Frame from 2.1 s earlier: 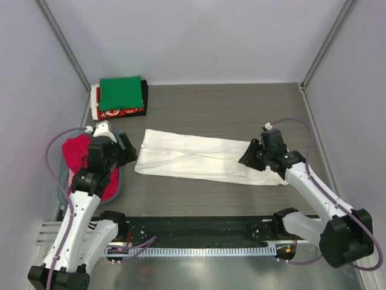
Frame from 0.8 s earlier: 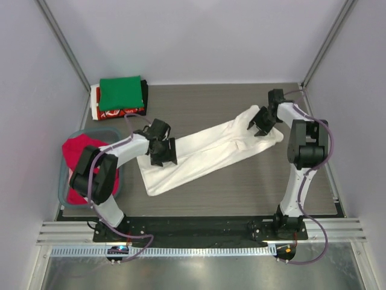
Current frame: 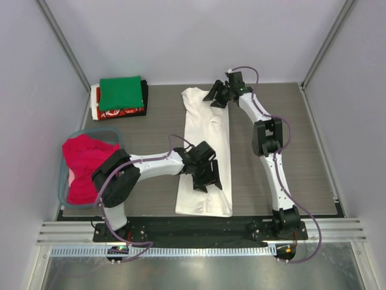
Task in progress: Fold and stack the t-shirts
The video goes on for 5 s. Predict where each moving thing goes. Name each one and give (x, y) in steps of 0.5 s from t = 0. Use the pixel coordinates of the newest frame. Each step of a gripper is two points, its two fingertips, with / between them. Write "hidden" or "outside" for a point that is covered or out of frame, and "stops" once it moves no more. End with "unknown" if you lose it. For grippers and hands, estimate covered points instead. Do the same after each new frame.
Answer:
white t-shirt: (206, 153) (206, 153) (206, 153) (206, 153) (206, 153) (206, 153) (206, 153) (206, 138) (207, 131) (207, 127) (207, 126)
robot's left gripper: (208, 191)/(221, 187) (197, 158)/(214, 157) (162, 180)/(177, 177) (160, 200)/(173, 196) (164, 206)/(174, 201) (170, 208)/(179, 203) (179, 203)/(179, 203) (186, 169)/(187, 169) (184, 137)/(184, 137) (185, 125)/(185, 125) (186, 126)/(186, 125)
robot's right gripper: (203, 101)/(210, 105) (206, 80)/(214, 86) (231, 157)/(242, 162) (228, 204)/(238, 208) (224, 206)/(234, 210) (223, 206)/(230, 210) (227, 209)/(228, 209) (225, 181)/(226, 182) (228, 145)/(229, 145) (225, 133)/(226, 133) (224, 130)/(225, 130)

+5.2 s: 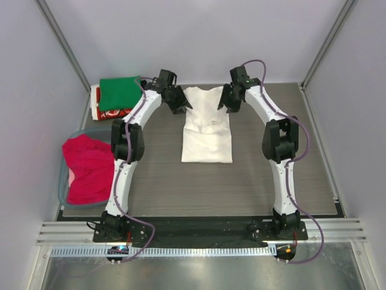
white t-shirt: (207, 126) (207, 126) (207, 126) (207, 126) (207, 126) (207, 126) (207, 126) (206, 128) (204, 136) (201, 151) (200, 152)
robot's left gripper: (186, 112)/(191, 108) (174, 132)/(182, 127) (181, 160)/(189, 156) (180, 167)/(187, 165) (175, 169)/(187, 165) (178, 161)/(189, 158) (179, 162)/(187, 159) (184, 160)/(185, 160) (184, 166)/(184, 166) (181, 176)/(181, 176) (173, 162)/(174, 162)
robot's right gripper: (219, 109)/(227, 112) (215, 126)/(223, 128) (202, 131)/(208, 132) (205, 111)/(211, 112) (220, 116)/(234, 119) (227, 158)/(238, 162) (225, 160)/(232, 163) (228, 162)/(229, 162) (232, 166)/(232, 166) (228, 181)/(228, 181) (229, 163)/(229, 163)

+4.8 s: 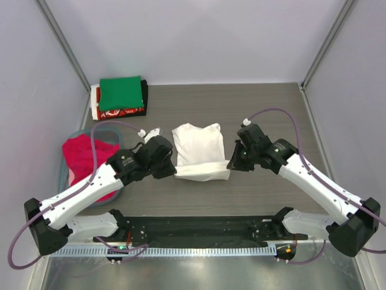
white t-shirt: (200, 152) (200, 150) (201, 148) (201, 145) (200, 142) (200, 141) (207, 146) (209, 150) (208, 150) stops
robot's left gripper: (175, 170)/(175, 170) (172, 149)/(172, 149) (174, 136)/(174, 136) (173, 129)/(173, 129) (162, 120)/(170, 116) (189, 144)/(196, 142) (188, 160)/(194, 158) (187, 151)/(194, 149) (184, 144)/(189, 143) (174, 143)/(186, 138) (175, 137)/(188, 132)
robot's right gripper: (229, 167)/(230, 167) (229, 150)/(229, 150) (227, 134)/(227, 134) (222, 125)/(222, 125) (220, 110)/(230, 113) (212, 142)/(217, 144) (221, 152)/(225, 155) (219, 140)/(228, 144) (216, 129)/(223, 133) (215, 125)/(223, 131) (217, 125)/(230, 130)

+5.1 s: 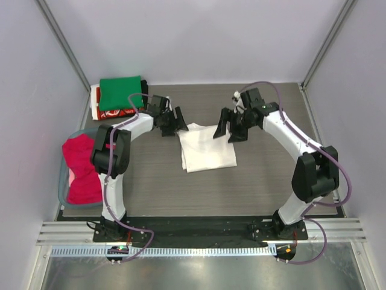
white t-shirt: (207, 147) (207, 147) (207, 147) (207, 147) (207, 147) (202, 144) (168, 125) (143, 100) (133, 89) (125, 88) (122, 92)
robot's left gripper: (176, 135)/(188, 130) (182, 134)/(188, 131) (183, 137)/(192, 132) (175, 139)/(184, 133) (186, 137)/(192, 134) (186, 133)/(186, 133) (156, 108)/(156, 108) (139, 81)/(140, 81) (125, 68)/(125, 68) (116, 63)/(116, 63) (114, 71)/(115, 71)
robot's right gripper: (215, 137)/(228, 141) (221, 168)/(235, 172) (220, 179)/(234, 184) (219, 177)/(232, 181) (219, 178)/(232, 183) (217, 180)/(229, 185) (217, 176)/(228, 181) stops

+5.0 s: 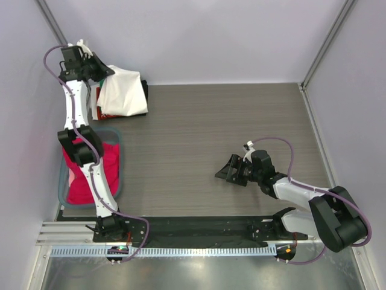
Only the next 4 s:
robot's left gripper: (113, 72)/(114, 72) (103, 75)/(104, 75) (92, 88)/(104, 75) (80, 73)/(90, 62) (114, 85)/(121, 79) (113, 76)/(128, 67) (89, 63)/(107, 48) (103, 153)/(122, 140) (100, 167)/(120, 153)

